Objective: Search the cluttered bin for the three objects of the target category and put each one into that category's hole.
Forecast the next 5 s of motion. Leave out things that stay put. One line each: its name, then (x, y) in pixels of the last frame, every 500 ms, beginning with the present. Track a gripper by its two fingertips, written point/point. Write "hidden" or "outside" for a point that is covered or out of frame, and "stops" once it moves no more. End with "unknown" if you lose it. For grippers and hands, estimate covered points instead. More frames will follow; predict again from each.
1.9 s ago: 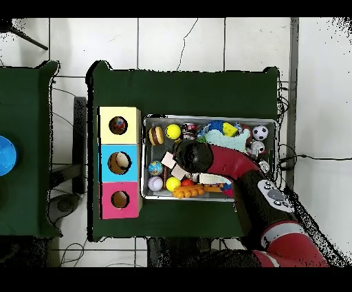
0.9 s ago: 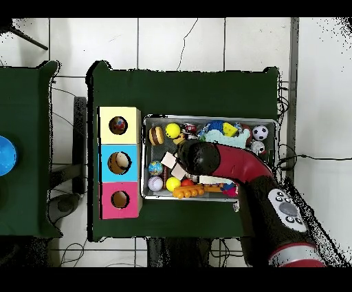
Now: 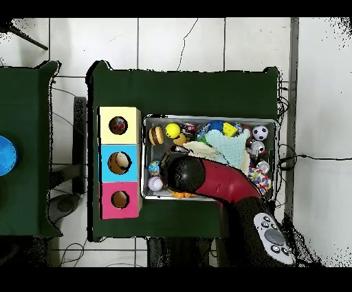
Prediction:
crushed drink can: (179, 152) (164, 157) (152, 160) (141, 158) (131, 153) (128, 146) hidden hidden hidden hidden hidden
gripper: (170, 159)/(170, 159) (153, 156)/(153, 156) (142, 155)/(142, 155) (128, 160)/(128, 160) (121, 151)/(121, 151) (122, 136)/(122, 136) (125, 124)/(125, 124) (127, 130)/(127, 130) (125, 130)/(125, 130) (123, 125)/(123, 125) (119, 121)/(119, 121)

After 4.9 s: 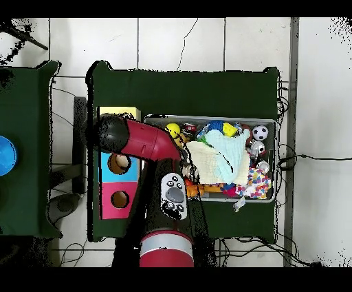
gripper: (120, 122)/(120, 122) (119, 122)/(119, 122) (124, 124)/(124, 124) (128, 122)/(128, 122) (128, 122)/(128, 122) (125, 121)/(125, 121) (116, 124)/(116, 124) (118, 125)/(118, 125) (117, 123)/(126, 119) (116, 123)/(125, 120) (116, 127)/(125, 124)

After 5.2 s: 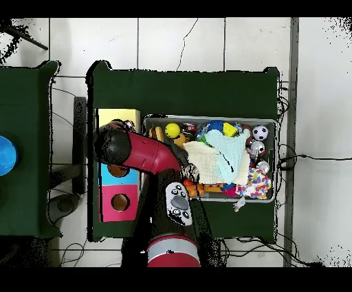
gripper: (116, 128)/(125, 125) (115, 129)/(124, 125) (120, 131)/(120, 131) (120, 131)/(120, 131) (115, 131)/(125, 127) (114, 131)/(125, 127) (109, 126)/(120, 122) (96, 120)/(108, 116) (111, 126)/(123, 122) (127, 142)/(139, 138) (133, 154)/(144, 149)

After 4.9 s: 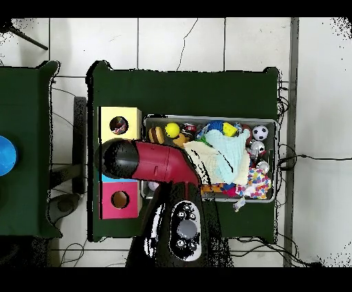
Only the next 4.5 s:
gripper: (132, 152)/(143, 147) (141, 164)/(152, 159) (163, 172)/(176, 168) (182, 181)/(196, 179) (198, 191)/(212, 189) (202, 197)/(216, 196) (201, 198)/(214, 196) (208, 201)/(222, 199) (227, 204)/(241, 204) (218, 202)/(232, 201)

